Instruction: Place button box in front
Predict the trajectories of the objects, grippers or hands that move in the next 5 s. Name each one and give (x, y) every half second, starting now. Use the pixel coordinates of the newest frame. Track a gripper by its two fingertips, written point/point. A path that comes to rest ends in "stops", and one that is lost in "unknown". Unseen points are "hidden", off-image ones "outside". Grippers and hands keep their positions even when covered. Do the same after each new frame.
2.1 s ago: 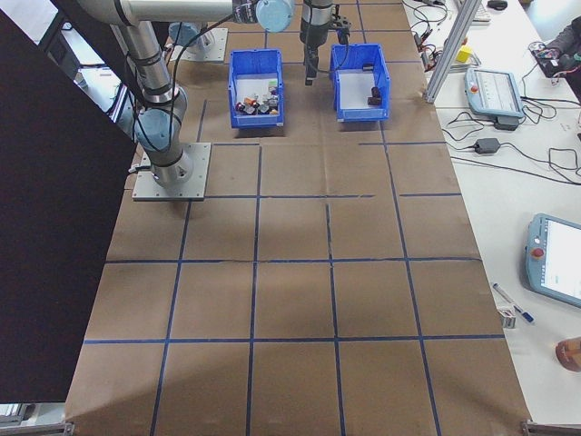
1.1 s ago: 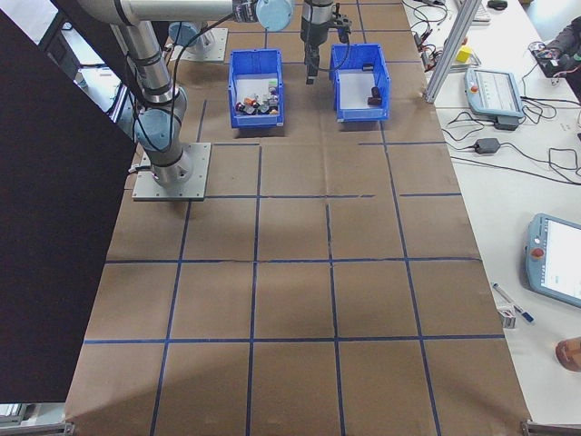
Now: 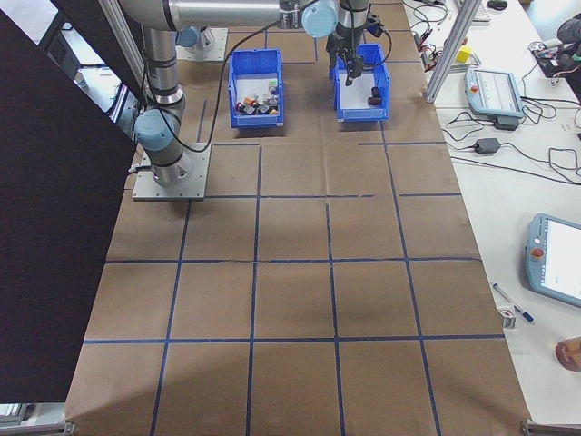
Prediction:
blue bin with coloured buttons: (256, 88) (256, 88) (256, 88) (256, 88) (256, 88) (256, 88) (257, 88) (257, 88) (263, 83) (280, 66) (297, 49)
blue bin with dark cylinders: (360, 82) (360, 82) (360, 82) (360, 82) (360, 82) (363, 83) (371, 86) (379, 89) (380, 100) (364, 129) (348, 158)
left gripper: (349, 84)/(332, 75) (368, 67)/(343, 62) (367, 51)/(339, 49) (357, 50)/(331, 50) (351, 62)/(327, 61) (350, 70)/(329, 69) (354, 72)/(338, 71) (358, 73)/(348, 73) (356, 82)/(350, 82) (338, 112)/(332, 112) (320, 142)/(314, 142)
right gripper: outside outside outside outside outside (223, 55)/(246, 53) (226, 61)/(243, 60) (229, 67)/(239, 66) (235, 67)/(241, 67) (250, 52)/(257, 52) (266, 38)/(272, 37)

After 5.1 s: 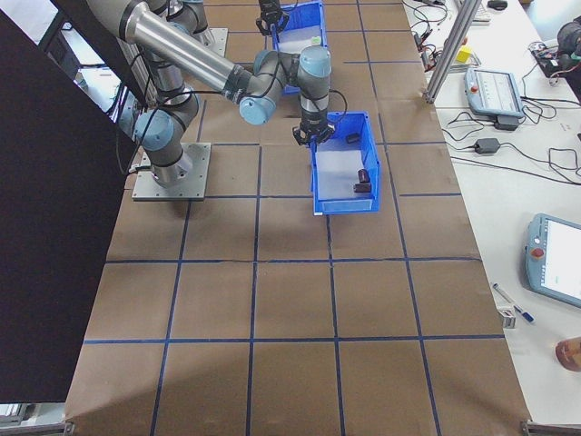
blue bin with coloured buttons: (300, 45) (320, 57) (340, 69) (360, 80) (359, 83) (359, 86) stops
blue bin with dark cylinders: (345, 163) (341, 163) (338, 162) (334, 162) (331, 162) (327, 162) (322, 161) (311, 155) (300, 149) (291, 135) (285, 114)
left gripper: (316, 148)/(310, 148) (312, 147)/(307, 147) (309, 146)/(303, 146) (305, 145)/(300, 145) (303, 145)/(297, 145) (300, 145)/(295, 145) (294, 143)/(290, 143) (285, 136)/(280, 136) (275, 130)/(271, 130) (267, 116)/(262, 116) (261, 96)/(256, 96)
right gripper: (269, 35)/(275, 34) (290, 43)/(296, 42) (311, 51)/(316, 50) (332, 59)/(337, 59) (333, 61)/(338, 61) (331, 63)/(341, 63) (325, 66)/(347, 66) outside outside outside outside

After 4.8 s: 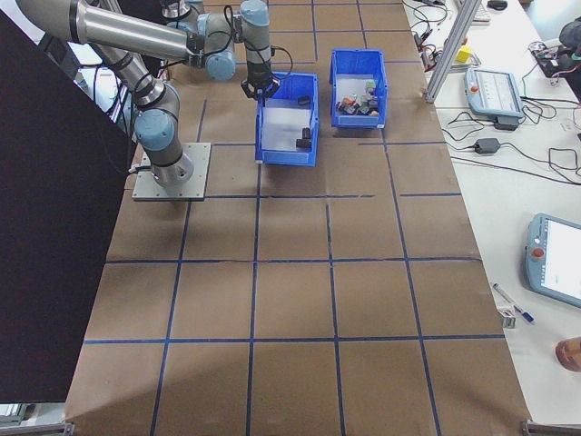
blue bin with dark cylinders: (287, 119) (281, 103) (279, 99) stops
left gripper: (263, 101)/(258, 101) (258, 87)/(252, 87) (256, 83)/(250, 83) (254, 81)/(249, 81) (257, 76)/(249, 76) (267, 69)/(250, 69) (276, 62)/(252, 61) (287, 78)/(270, 71) (299, 94)/(290, 82) (299, 91)/(296, 78) (299, 89)/(298, 77)

